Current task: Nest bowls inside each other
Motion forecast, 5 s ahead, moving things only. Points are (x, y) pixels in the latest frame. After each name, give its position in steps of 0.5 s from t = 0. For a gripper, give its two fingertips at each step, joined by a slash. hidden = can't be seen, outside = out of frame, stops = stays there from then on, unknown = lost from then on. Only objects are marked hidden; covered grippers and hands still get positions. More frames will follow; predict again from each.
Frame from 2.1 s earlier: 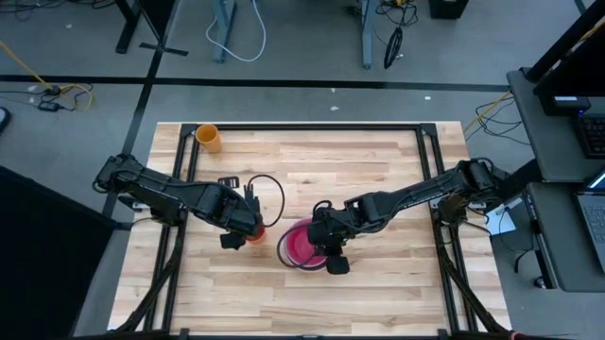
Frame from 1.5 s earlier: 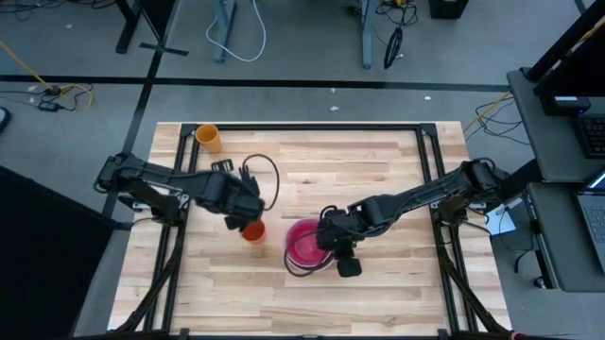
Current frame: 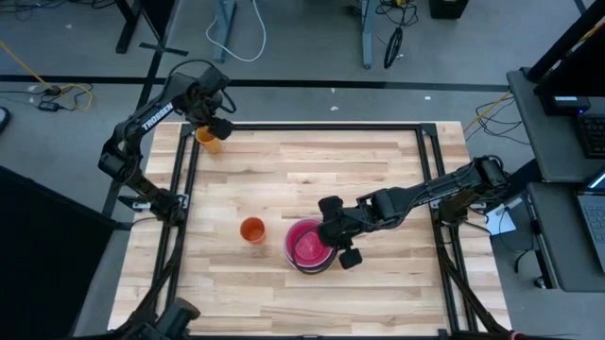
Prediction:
yellow-orange cup: (209, 138) (209, 138) (209, 138) (209, 138) (208, 141) (210, 144) (216, 153) (224, 188) (236, 204) (249, 219) (252, 225)
robot's left gripper: (204, 127)/(213, 132) (213, 131)/(224, 138) (213, 134)/(223, 140) (216, 138)/(221, 142) (216, 141)/(216, 141) (212, 146)/(212, 146) (214, 165)/(214, 165) (218, 199)/(218, 199) (231, 228)/(231, 228) (242, 226)/(242, 226) (243, 229)/(243, 229)
robot's right gripper: (323, 243)/(321, 237) (318, 243)/(316, 237) (319, 244)/(317, 238) (322, 245)/(320, 239) (322, 245)/(320, 239) (321, 240)/(319, 234) (320, 227)/(319, 221) (315, 227)/(315, 221) (317, 227)/(316, 221) (320, 232)/(319, 227) (322, 236)/(321, 230)

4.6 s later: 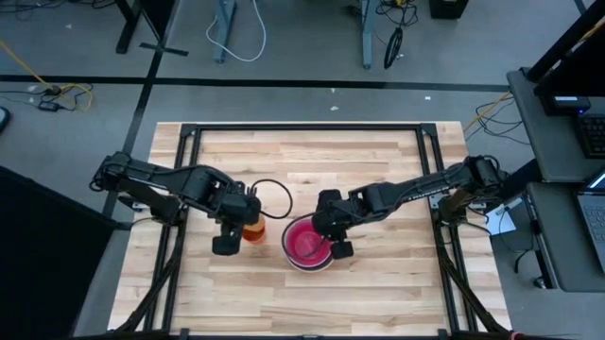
yellow-orange cup: (251, 222) (252, 226) (252, 230) (252, 231) (252, 232) (253, 235) (256, 235) (259, 234) (262, 233) (265, 234) (267, 236)
dark orange cup: (253, 230) (253, 232) (253, 233) (253, 233) (253, 234) (254, 237) (257, 236) (260, 236) (263, 235) (266, 237) (268, 238)
robot's left gripper: (243, 226)/(243, 226) (243, 231)/(243, 231) (244, 235)/(244, 235) (245, 230)/(245, 234) (235, 227)/(235, 231) (227, 224)/(227, 229) (234, 229)/(234, 233) (241, 232)/(241, 236) (248, 235)/(247, 239) (252, 236)/(252, 240) (231, 221)/(231, 225)
robot's right gripper: (321, 234)/(320, 228) (322, 236)/(321, 230) (322, 236)/(320, 230) (322, 236)/(320, 230) (323, 236)/(321, 230) (325, 239)/(324, 233) (326, 241)/(325, 235) (326, 241)/(325, 235) (326, 241)/(325, 235) (330, 240)/(329, 234) (344, 228)/(343, 223)

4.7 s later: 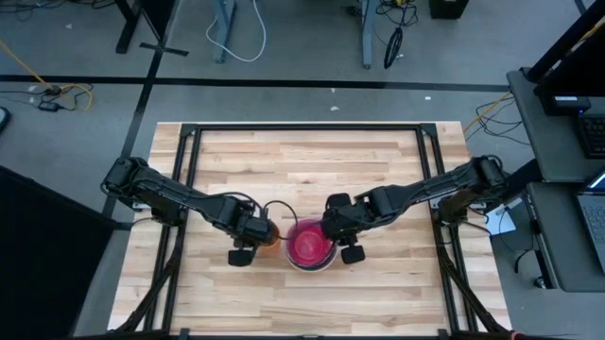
robot's left gripper: (251, 236)/(250, 240) (231, 208)/(232, 210) (245, 193)/(245, 193) (259, 202)/(259, 202) (271, 192)/(271, 192) (272, 194)/(272, 194) (270, 194)/(270, 194) (261, 200)/(261, 200) (247, 197)/(247, 197) (241, 194)/(241, 194) (241, 201)/(241, 201)
robot's right gripper: (332, 239)/(331, 233) (356, 217)/(355, 217) (374, 219)/(374, 219) (378, 235)/(378, 235) (376, 241)/(376, 241) (380, 243)/(380, 243) (383, 240)/(383, 240) (382, 234)/(382, 234) (386, 230)/(386, 230) (383, 222)/(383, 222) (383, 222)/(383, 222)

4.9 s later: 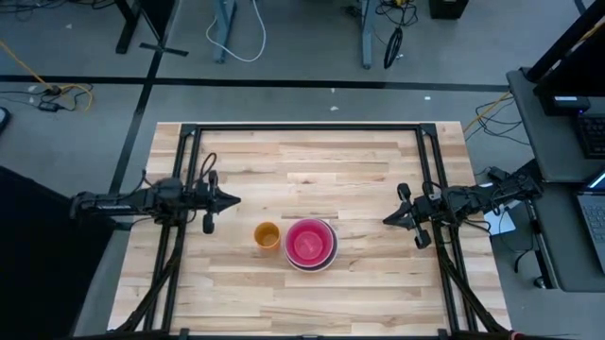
robot's right gripper: (383, 222)/(383, 222) (383, 222)/(383, 222) (381, 216)/(381, 216) (379, 206)/(379, 206) stops

